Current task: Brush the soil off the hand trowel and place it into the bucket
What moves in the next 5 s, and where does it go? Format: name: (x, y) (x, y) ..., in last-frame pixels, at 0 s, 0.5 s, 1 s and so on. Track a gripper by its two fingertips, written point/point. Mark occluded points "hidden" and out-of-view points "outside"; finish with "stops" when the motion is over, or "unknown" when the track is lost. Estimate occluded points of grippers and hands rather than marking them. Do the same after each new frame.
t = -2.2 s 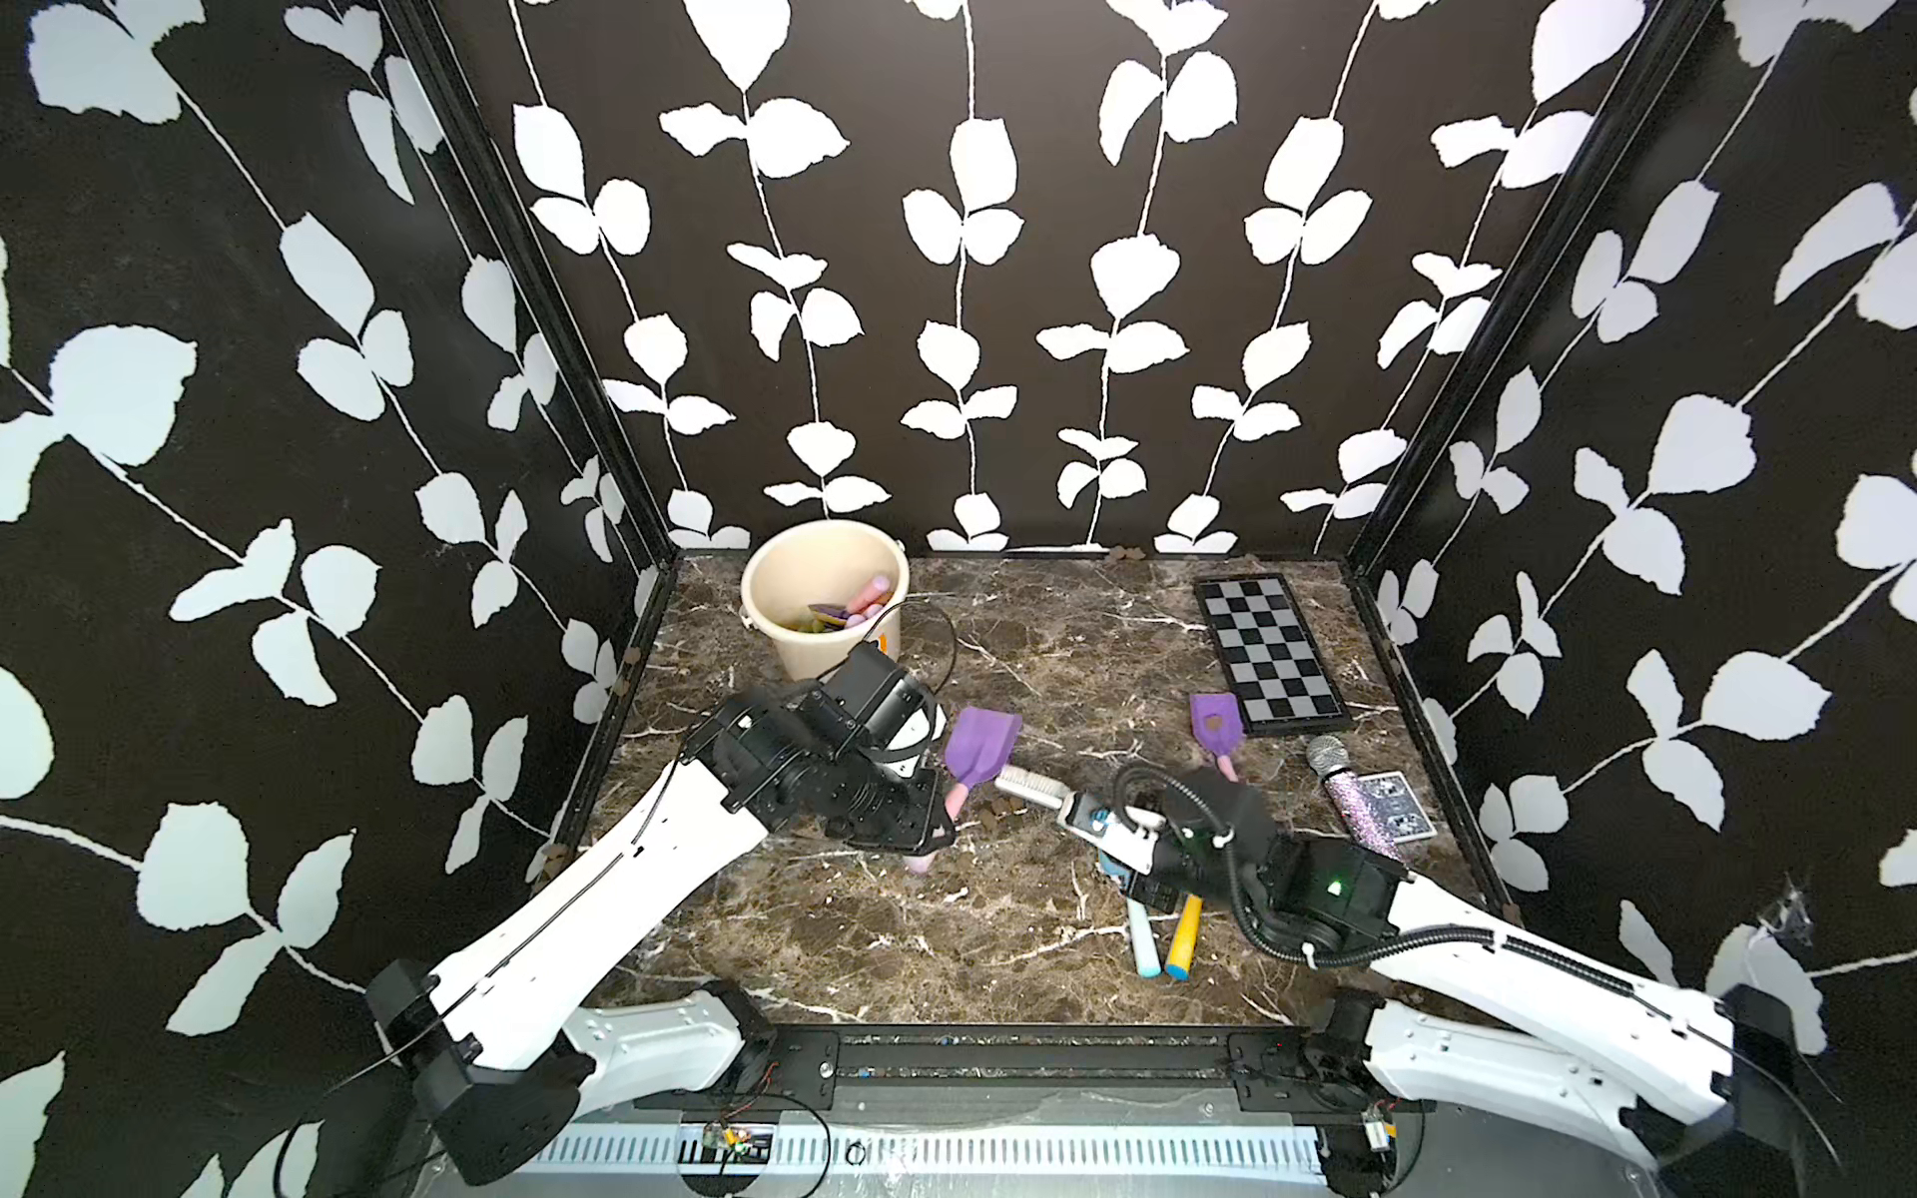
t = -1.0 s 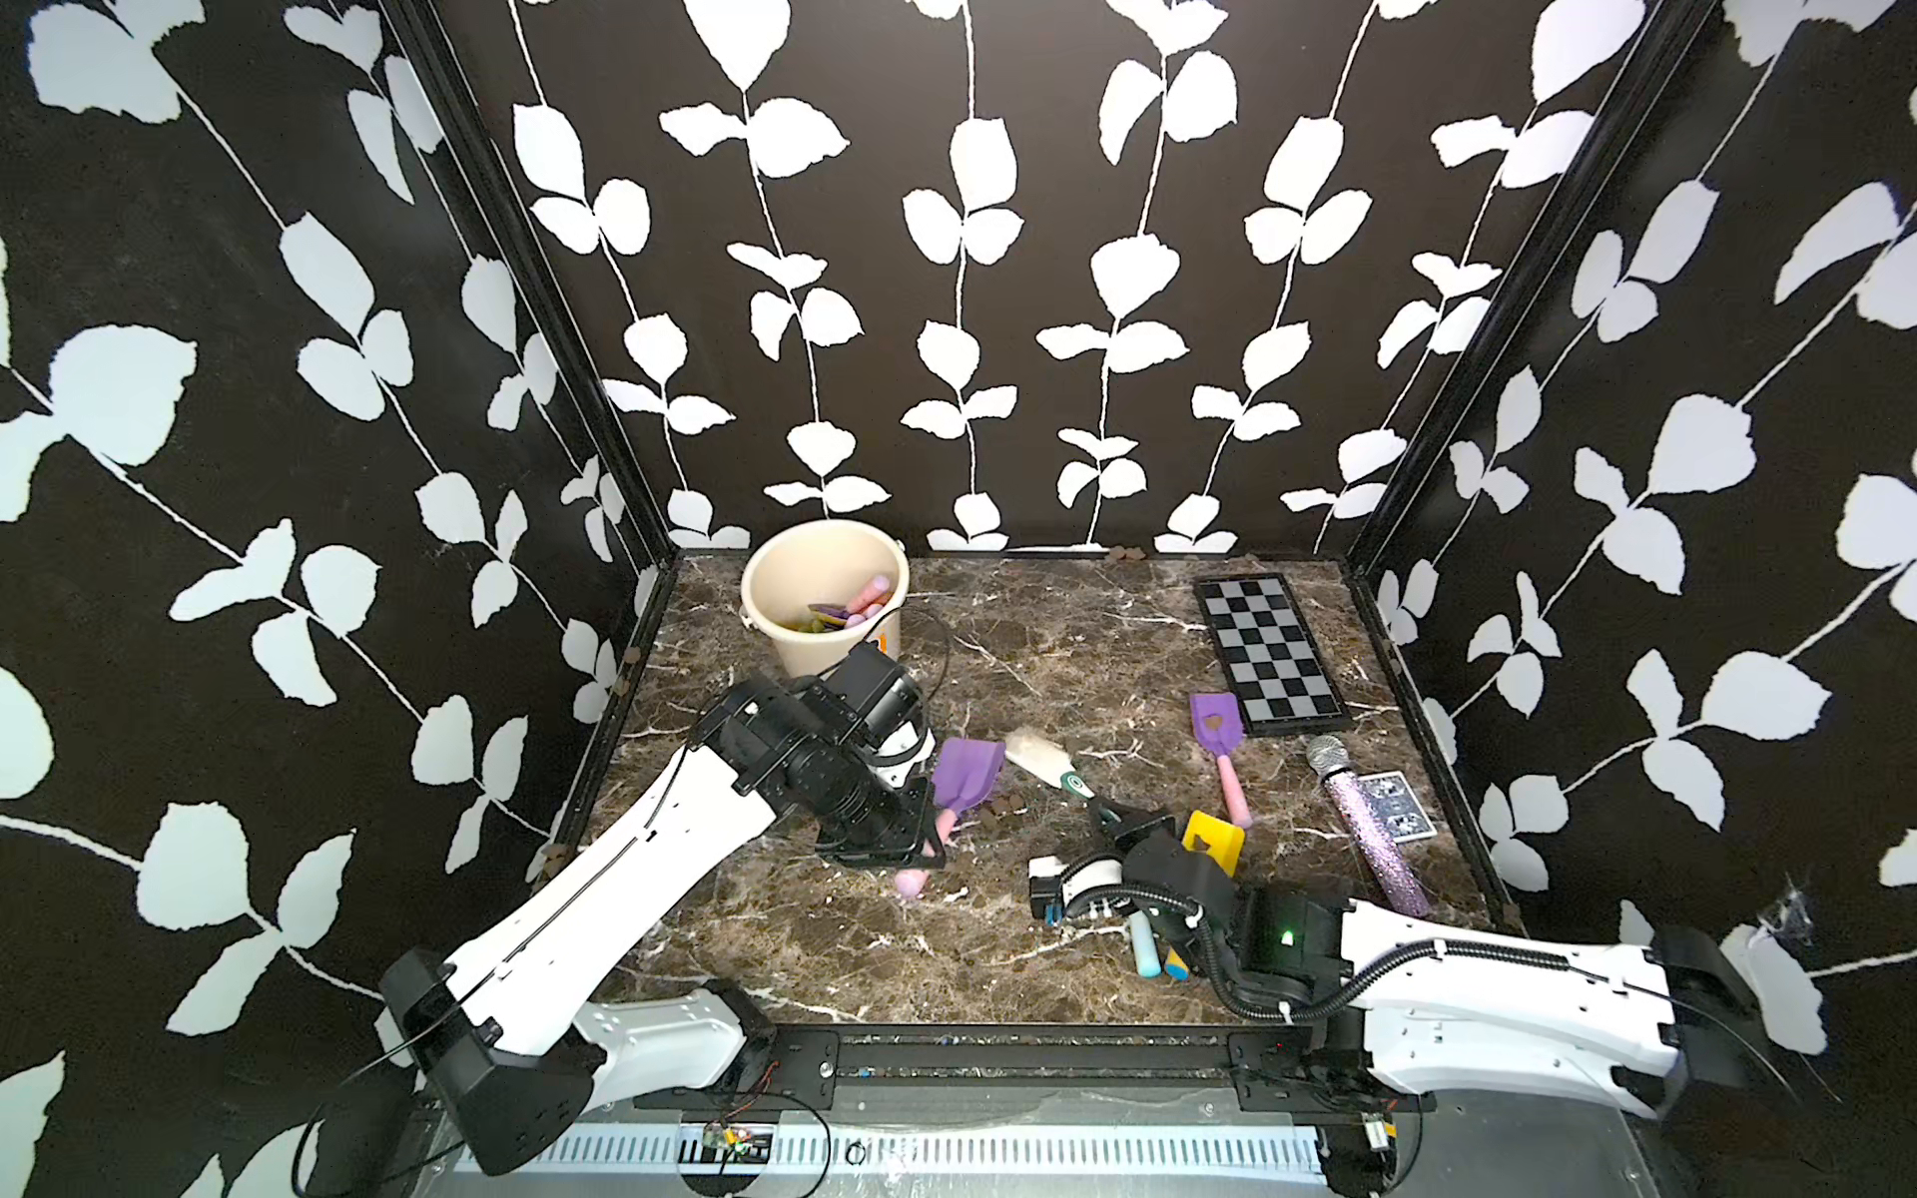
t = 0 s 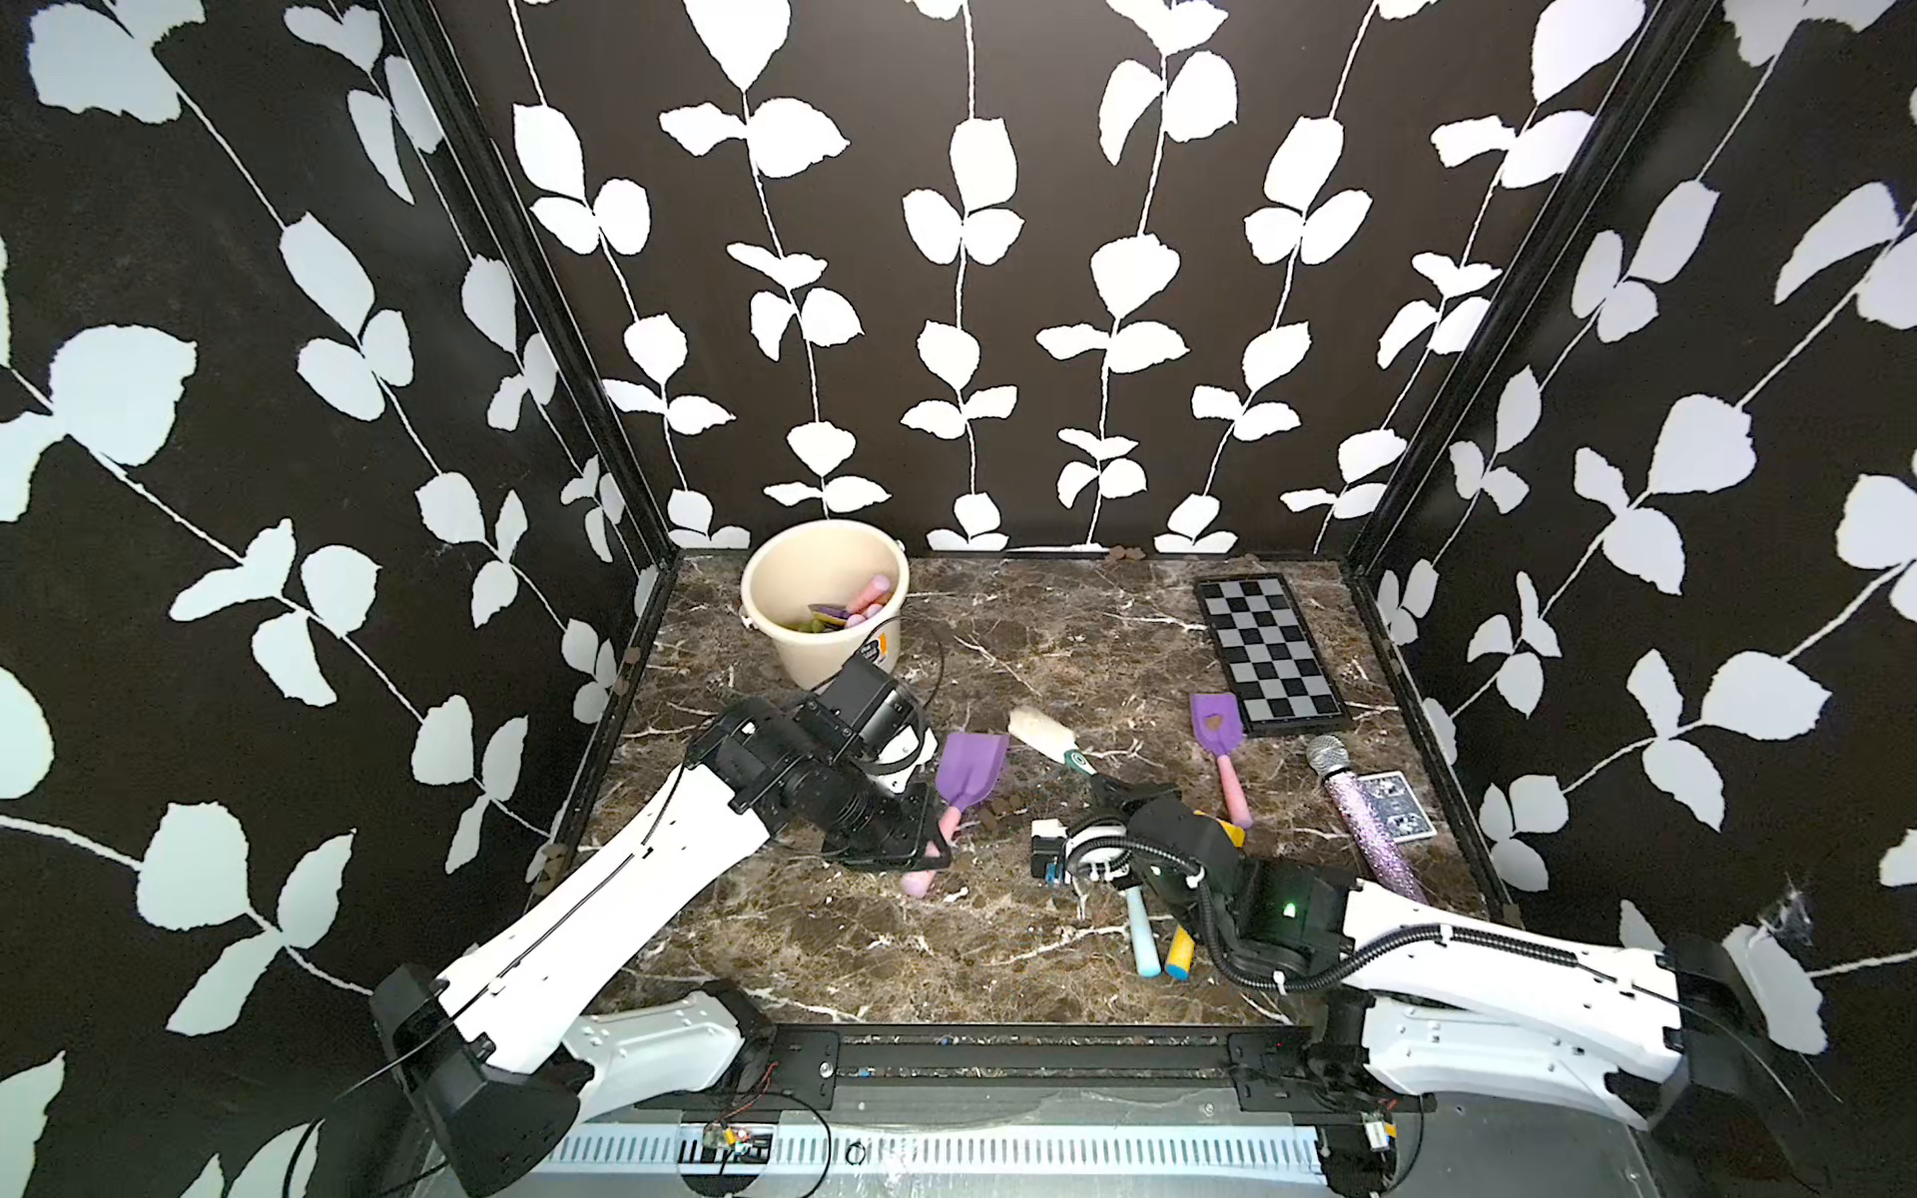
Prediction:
purple trowel with pink handle: (955, 800) (929, 782) (938, 767) (938, 776) (891, 625) (847, 570) (839, 593) (839, 603) hidden (833, 608) (833, 608)
white and green brush: (1069, 755) (1012, 722) (977, 773) (1027, 725) (1070, 719) (1102, 712) (1110, 715) (1116, 721) (1129, 722) (1222, 716) (1256, 741)
robot's left gripper: (928, 862)/(945, 860) (898, 847)/(915, 849) (902, 834)/(919, 836) (905, 838)/(923, 839) (909, 701)/(925, 696) (872, 589)/(879, 574) (887, 579)/(885, 564) (869, 600)/(861, 561) (901, 588)/(911, 546) (1100, 743)/(1138, 726) (1104, 882)/(1160, 874)
robot's right gripper: (1094, 785)/(1094, 779) (1042, 749)/(1046, 743) (998, 781)/(1001, 780) (1050, 740)/(1053, 740) (1099, 733)/(1103, 733) (1121, 733)/(1125, 734) (1127, 741)/(1130, 741) (1136, 749)/(1140, 750) (1145, 745)/(1150, 746) (1228, 741)/(1233, 743) (1266, 766)/(1272, 768)

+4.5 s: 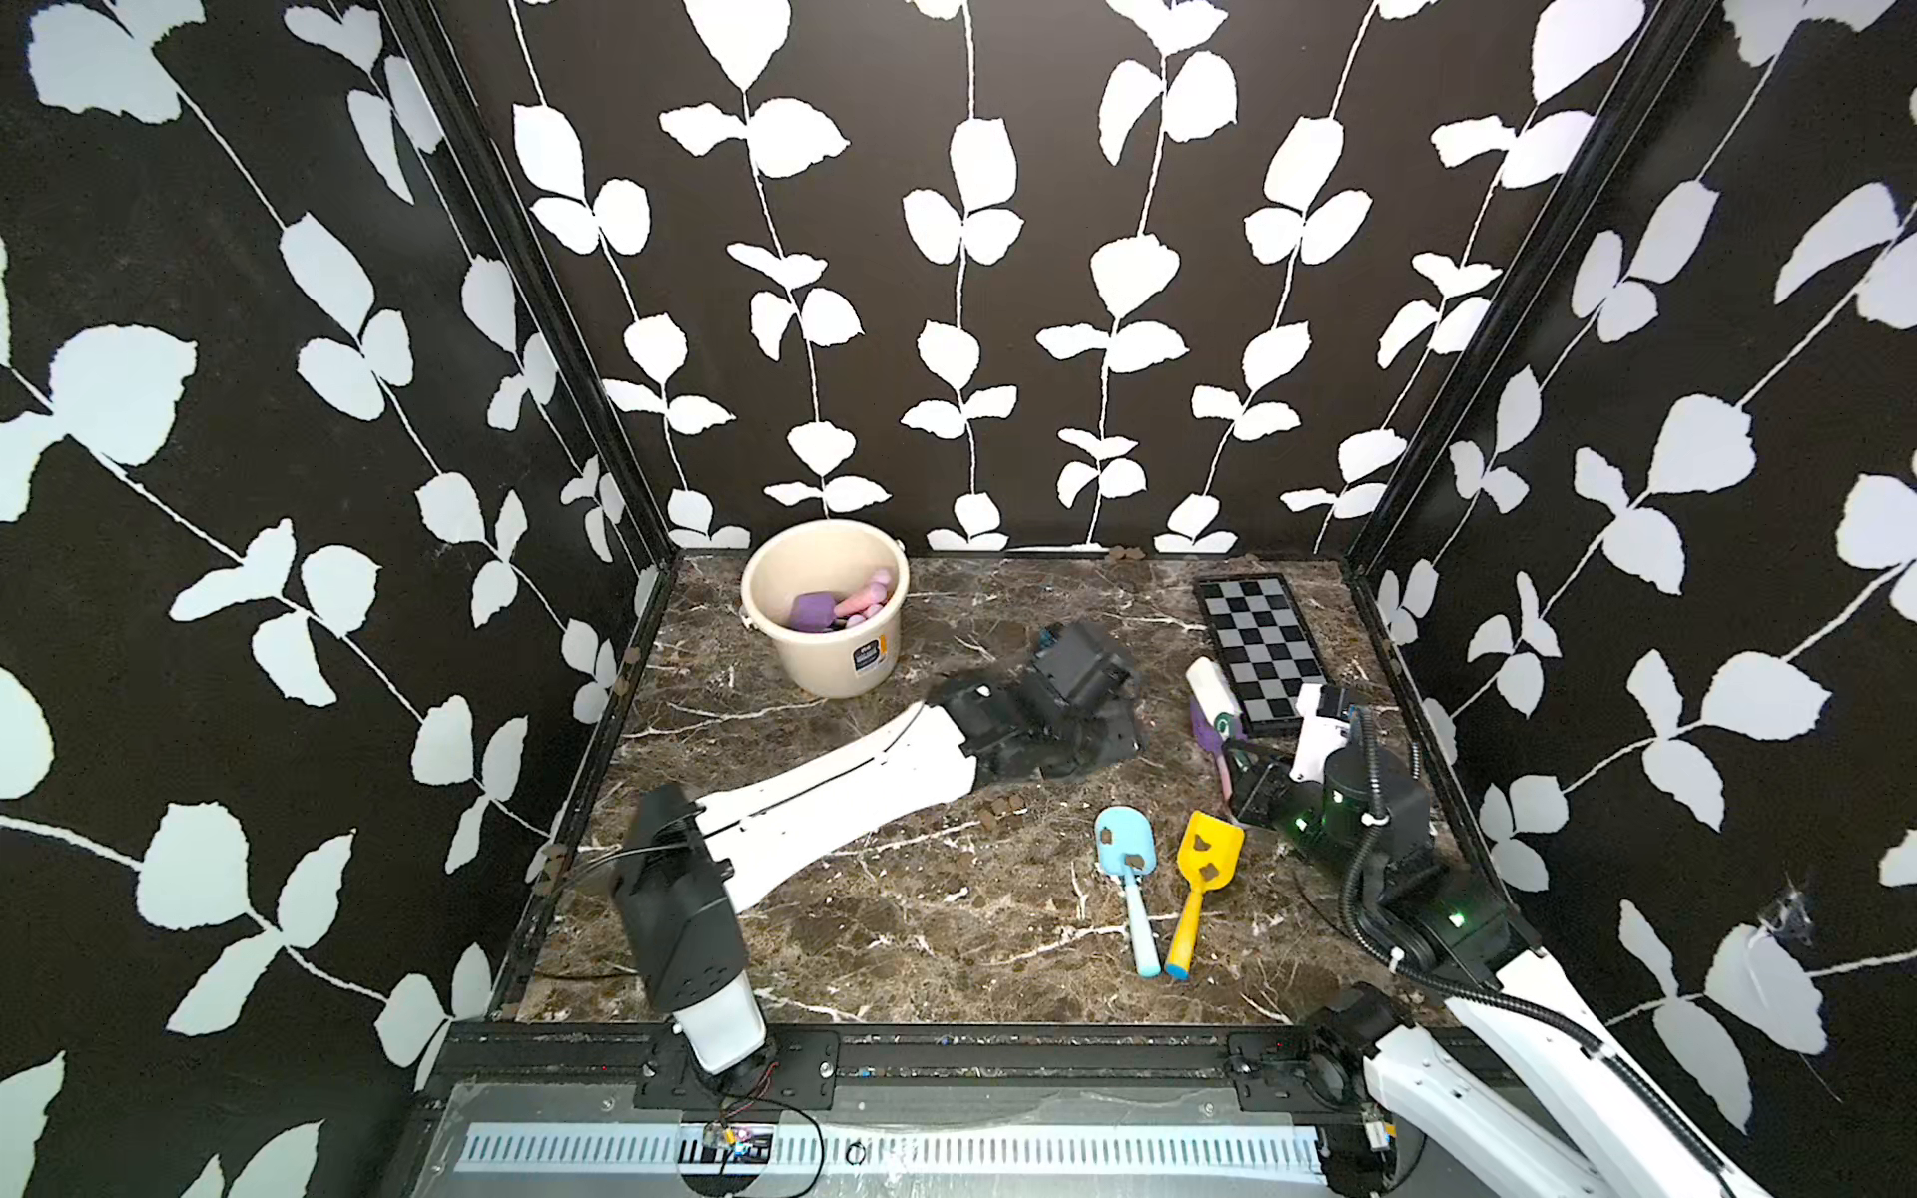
white and green brush: (1222, 716) (1256, 741) (1272, 759) (1271, 764) (1240, 764) (1165, 764) (1100, 814) (1046, 862) (1033, 837) (1055, 813) (1029, 813)
light blue trowel: (1129, 878) (1129, 878) (1129, 878) (1121, 879) (1093, 868) (1041, 836) (998, 847) (971, 867) stops
robot's left gripper: (1100, 743)/(1138, 727) (1105, 882)/(1161, 874) (1102, 938)/(1157, 929) (1104, 945)/(1134, 942) (1097, 931)/(1114, 930) (1018, 879)/(1035, 882) (945, 932)/(961, 937) (938, 932)/(954, 937) (934, 928)/(950, 933) (929, 937)/(945, 942) (938, 920)/(953, 925)
robot's right gripper: (1228, 741)/(1233, 743) (1266, 766)/(1272, 768) (1279, 788)/(1284, 790) (1275, 789)/(1281, 791) (1272, 791)/(1277, 794) (1195, 786)/(1199, 787) (1118, 827)/(1120, 827) (1082, 874)/(1083, 873) (1059, 839)/(1061, 839) (1083, 828)/(1087, 828) (1047, 831)/(1049, 831)

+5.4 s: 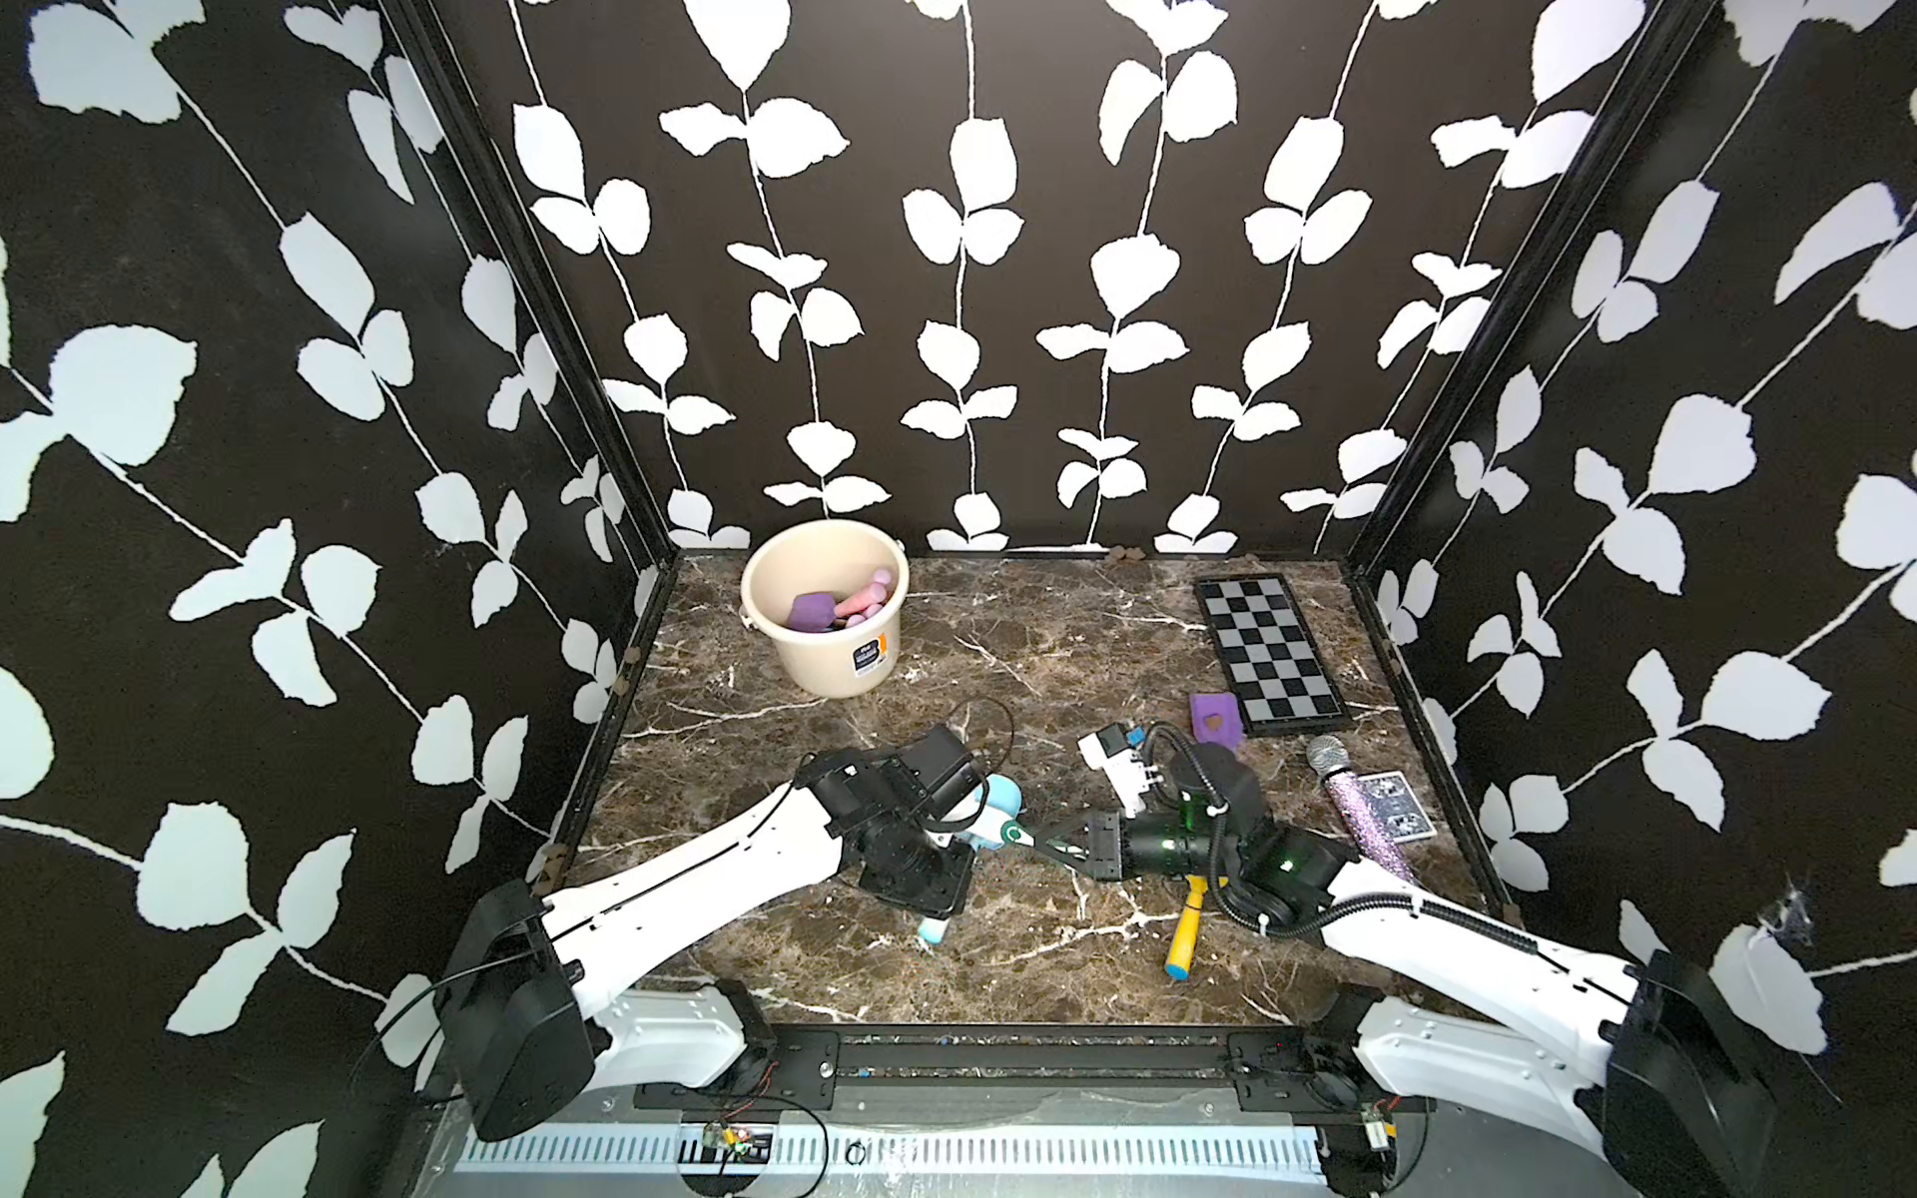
white and green brush: (1012, 833) (1069, 782) (1090, 758) (1022, 805) (1000, 784) (996, 783) (997, 780) (1022, 736) (1020, 729) (986, 753) (1041, 727)
light blue trowel: (973, 848) (962, 839) (949, 806) (947, 816) (945, 815) (944, 813) (944, 813) (940, 797) (930, 783) (924, 772) (907, 703)
robot's left gripper: (941, 902)/(957, 905) (937, 900)/(952, 902) (925, 872)/(941, 873) (922, 886)/(938, 887) (922, 884)/(938, 885) (918, 886)/(935, 887) (919, 884)/(935, 885) (913, 873)/(929, 875) (899, 848)/(914, 852) stops
robot's right gripper: (1040, 840)/(1042, 840) (1089, 797)/(1093, 797) (1111, 790)/(1114, 784) (1045, 841)/(1043, 835) (1018, 809)/(1015, 805) (1042, 789)/(1040, 784) (1006, 820)/(1004, 816) (1069, 754)/(1070, 748) (1043, 768)/(1047, 763) (1005, 780)/(1008, 779) (1071, 729)/(1074, 730)

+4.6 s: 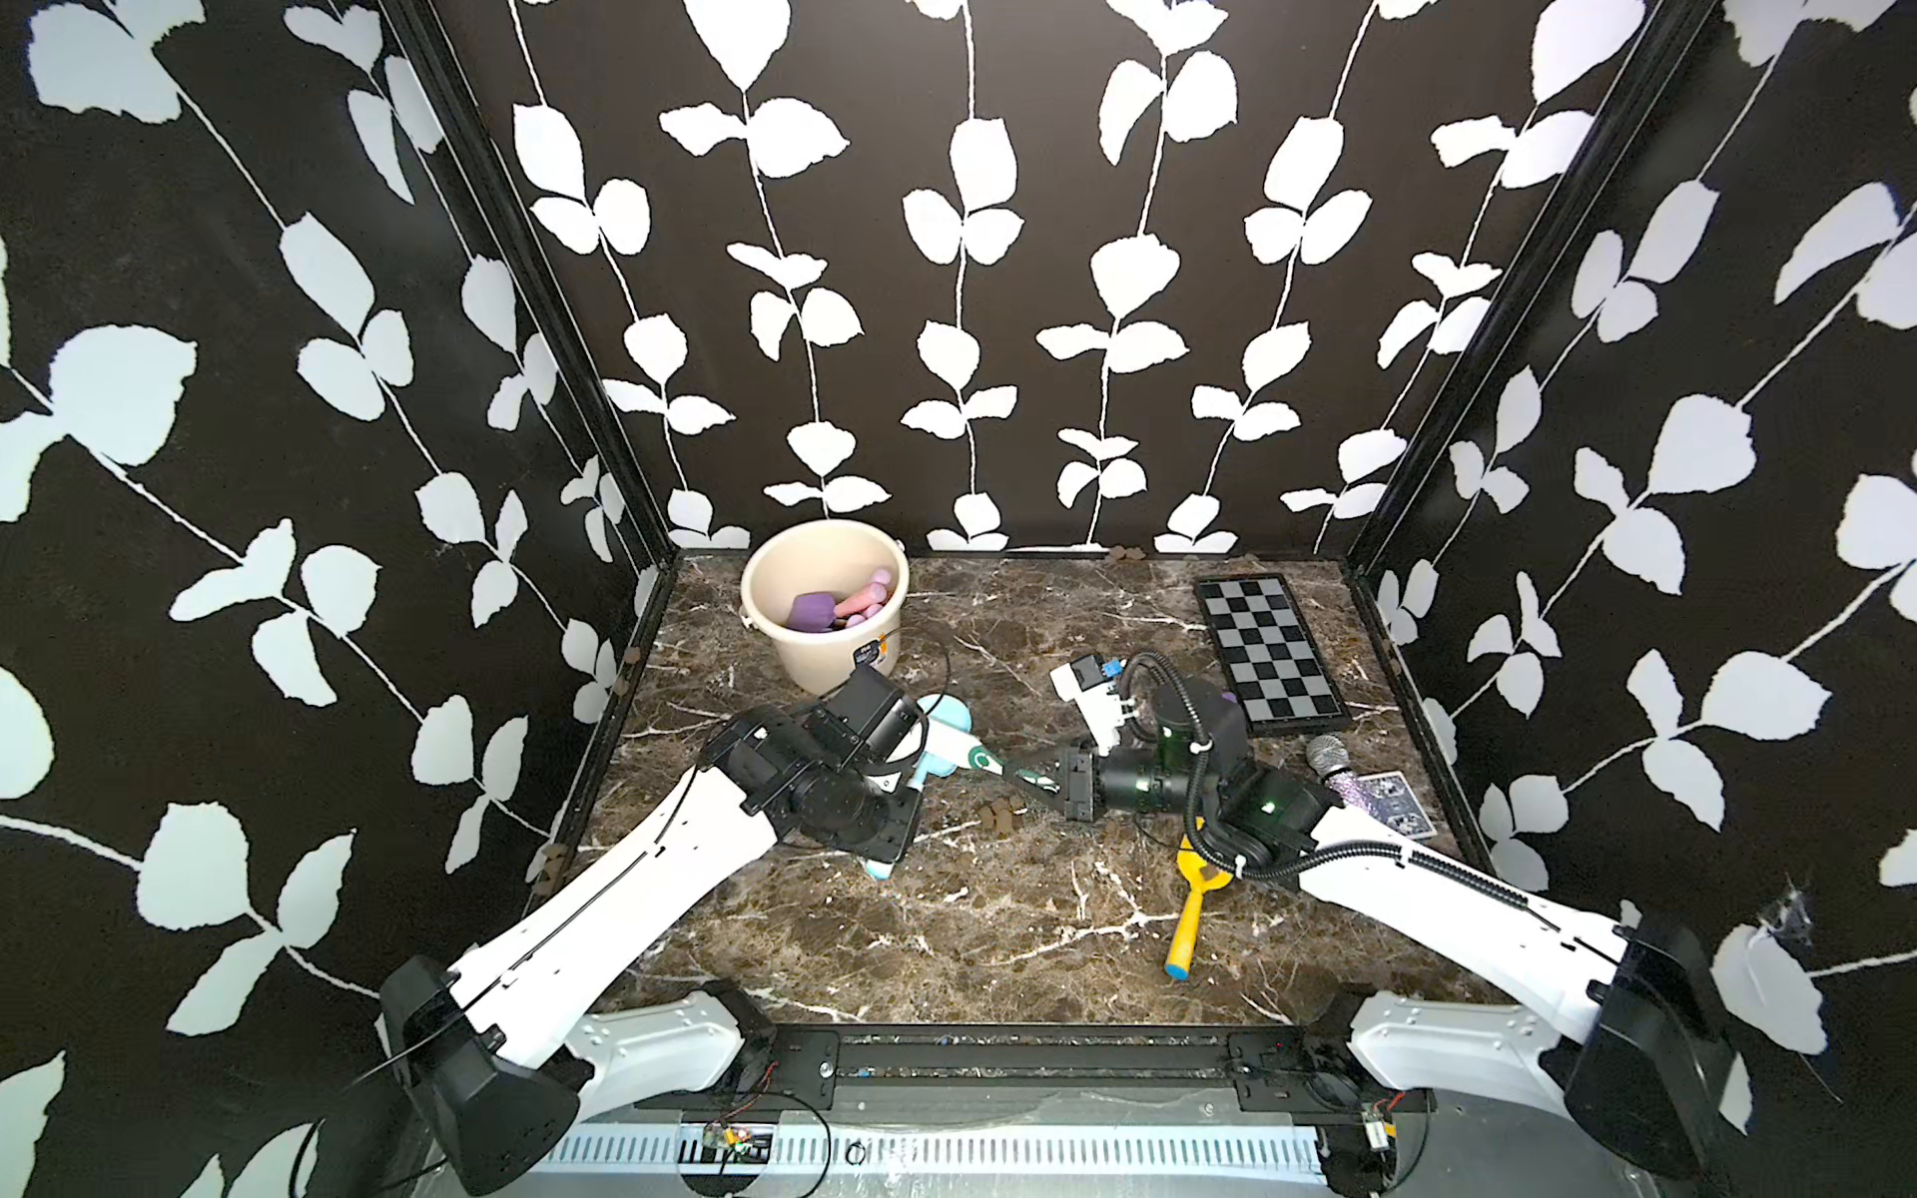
white and green brush: (979, 758) (1056, 719) (1094, 706) (1099, 707) (1116, 704) (1122, 710) (1168, 713) (1219, 722) (1255, 738) stops
light blue trowel: (923, 770) (903, 686) (855, 597) (842, 571) (832, 586) stops
robot's left gripper: (892, 836)/(908, 840) (895, 818)/(911, 821) (871, 635)/(882, 623) (888, 580)/(888, 565) (879, 578)/(875, 555) (852, 547)/(853, 495) (930, 656)/(981, 621) (1099, 850)/(1179, 899) (1143, 921)/(1211, 982) (1151, 932)/(1192, 965) (1170, 937)/(1191, 954)
robot's right gripper: (1008, 770)/(1010, 770) (1086, 727)/(1090, 727) (1109, 730)/(1112, 731) (1110, 730)/(1114, 731) (1131, 728)/(1135, 729) (1137, 734)/(1141, 734) (1174, 727)/(1178, 729) (1241, 746)/(1246, 749) (1270, 770)/(1274, 772) stops

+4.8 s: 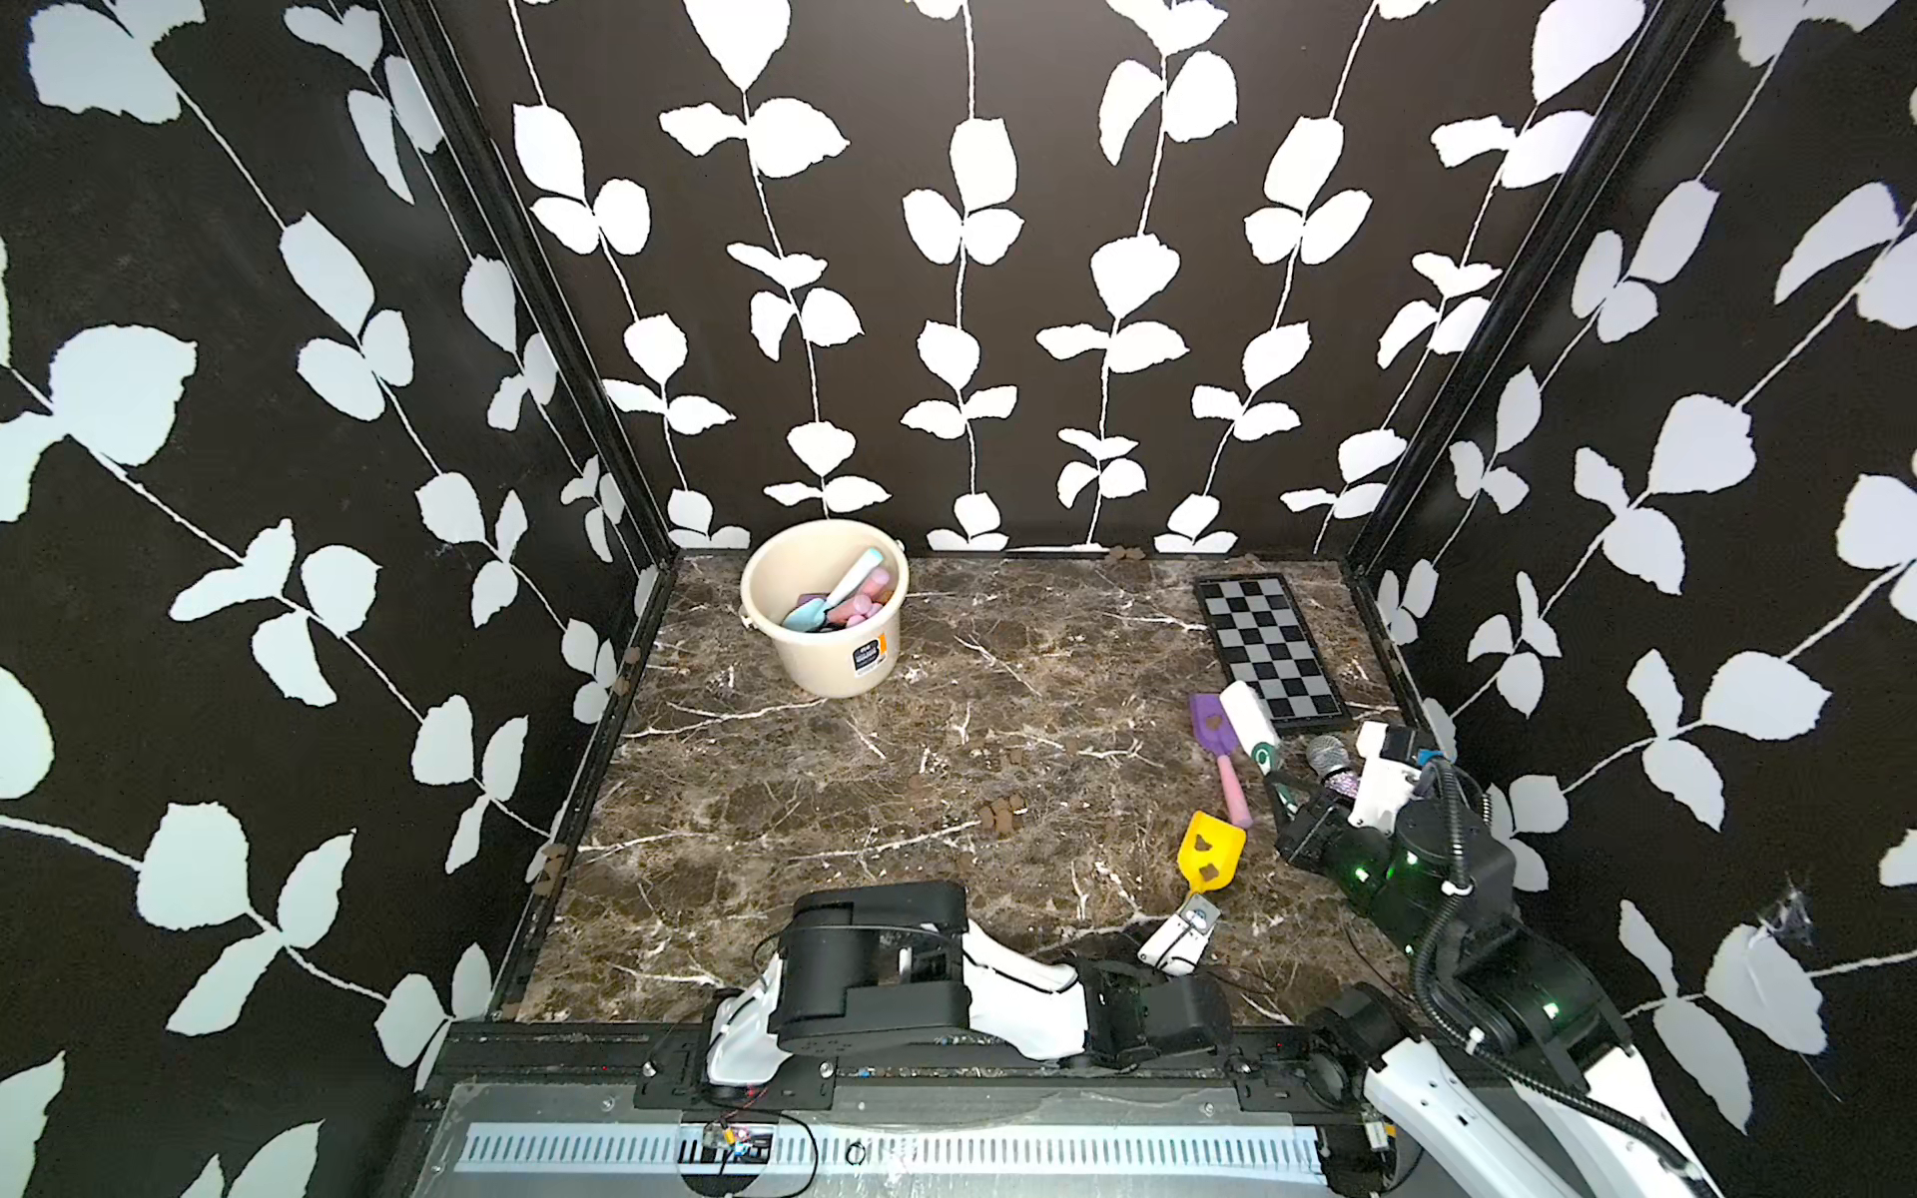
white and green brush: (1261, 746) (1246, 755) (1231, 764) (1216, 773) (1111, 776) (1006, 779) (1009, 787) (1025, 791) (1022, 799) (1017, 797) (1036, 782)
yellow trowel: (1198, 884) (1177, 884) (1156, 884) (1135, 884) (1039, 852) (944, 821) (940, 823) stops
robot's left gripper: (1164, 936)/(1190, 957) (1170, 939)/(1187, 952) (1171, 943)/(1187, 958) (1082, 916)/(1098, 930) (938, 848)/(956, 854) (916, 852)/(934, 858) (912, 852)/(930, 858) stops
robot's right gripper: (1268, 774)/(1273, 776) (1274, 793)/(1279, 796) (1282, 816)/(1287, 818) (1234, 798)/(1238, 798) (1131, 766)/(1133, 767) (1040, 790)/(1042, 791) (1032, 795)/(1034, 796) (1041, 806)/(1044, 808) (1061, 797)/(1064, 798) (1037, 816)/(1040, 817) (1057, 793)/(1059, 794)

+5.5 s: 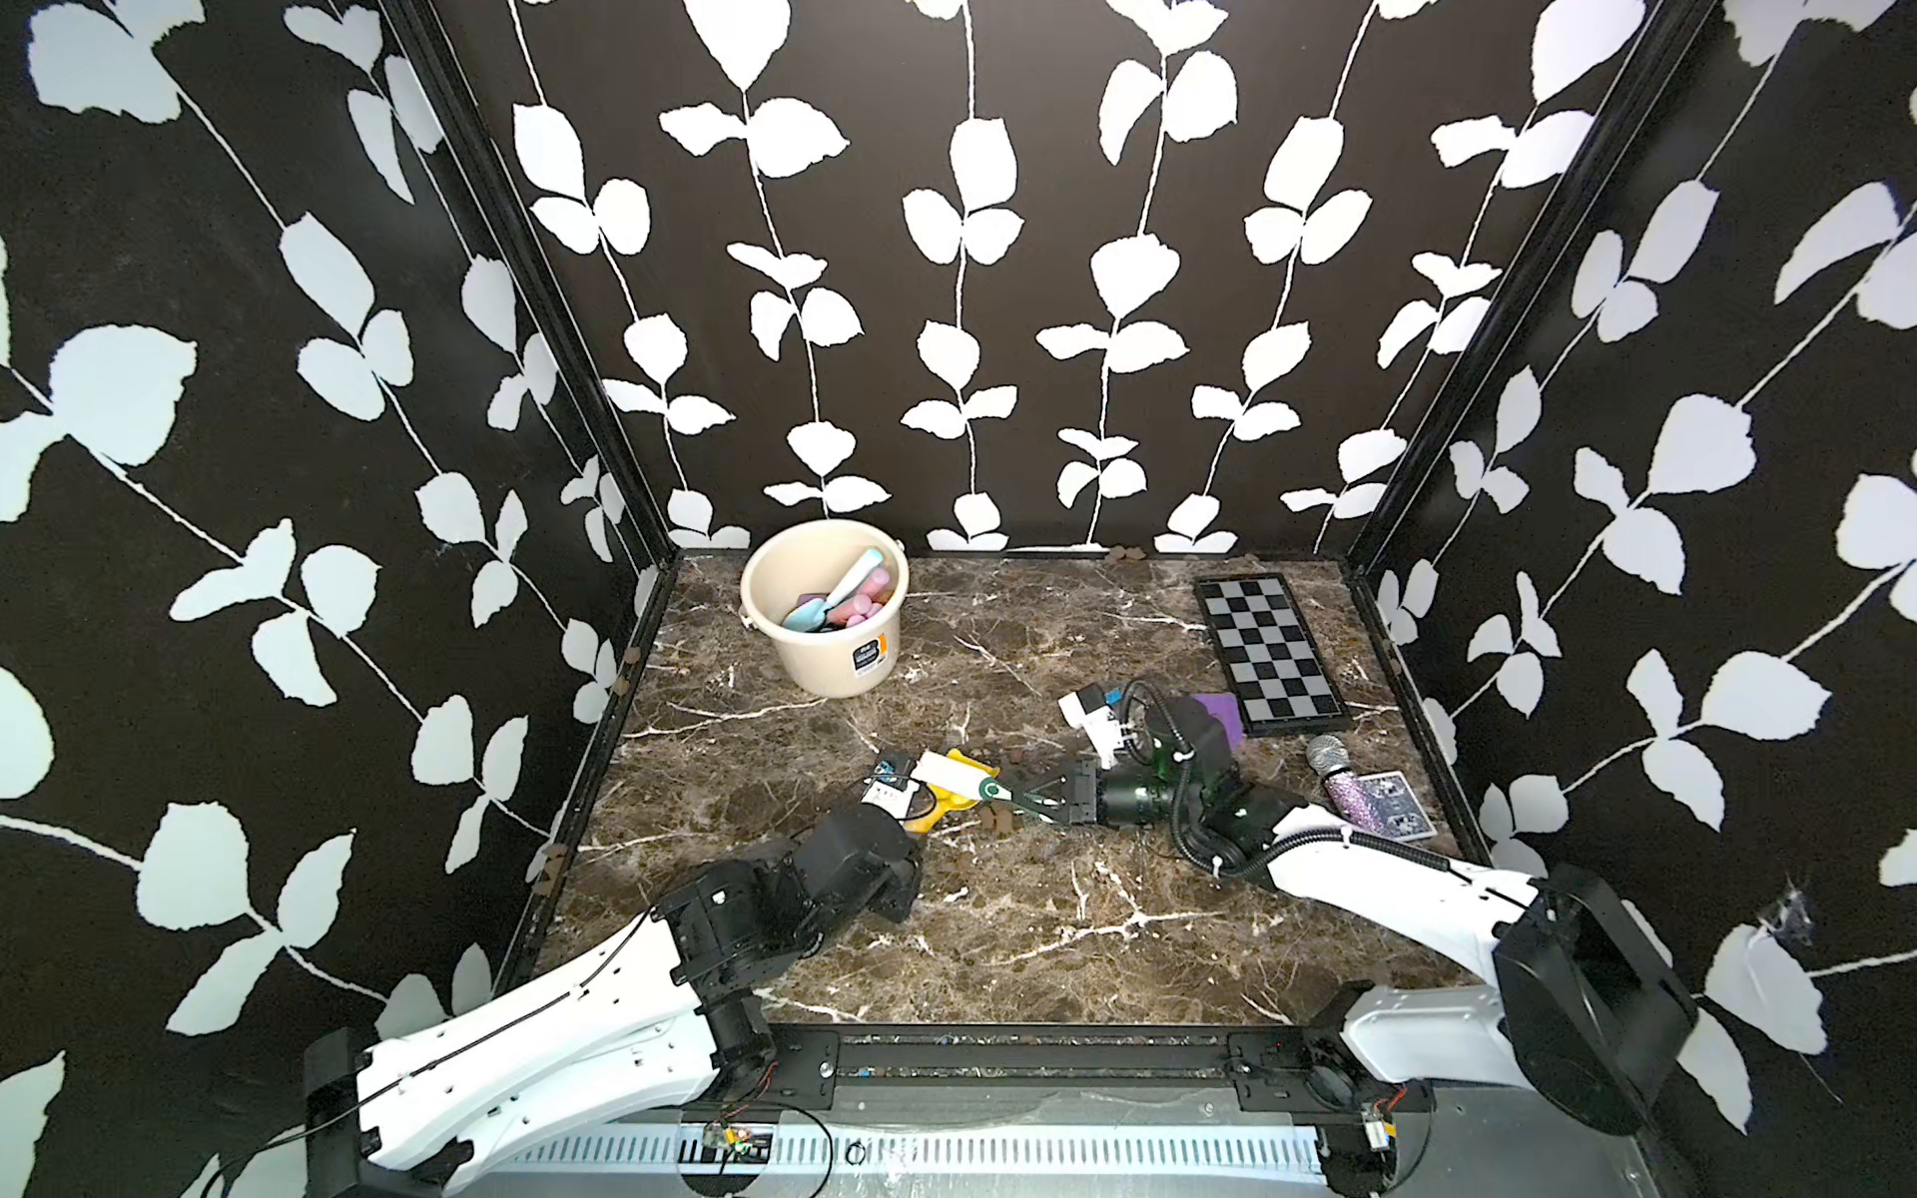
white and green brush: (988, 788) (1051, 746) (1080, 743) (1035, 765) (1022, 755) (1042, 722) (1030, 736) (1048, 689) (1057, 647) (991, 677) (1009, 671)
yellow trowel: (935, 803) (923, 794) (947, 740) (949, 740) (938, 741) (935, 734) (937, 734) (940, 734) (940, 734) (923, 704) (917, 695)
robot's left gripper: (903, 829)/(920, 837) (890, 823)/(907, 830) (898, 757)/(918, 762) (907, 773)/(927, 777) (897, 775)/(917, 778) (892, 773)/(912, 776) (901, 775)/(921, 778) (899, 775)/(919, 778) (896, 772)/(914, 781) (886, 740)/(905, 750) (878, 736)/(897, 745)
robot's right gripper: (1016, 796)/(1019, 797) (1074, 759)/(1077, 761) (1123, 754)/(1128, 750) (1053, 806)/(1053, 799) (1036, 767)/(1035, 761) (1067, 755)/(1067, 750) (1026, 780)/(1025, 775) (1071, 721)/(1072, 715) (1083, 684)/(1087, 678) (1025, 691)/(1027, 692) (1039, 683)/(1041, 686)

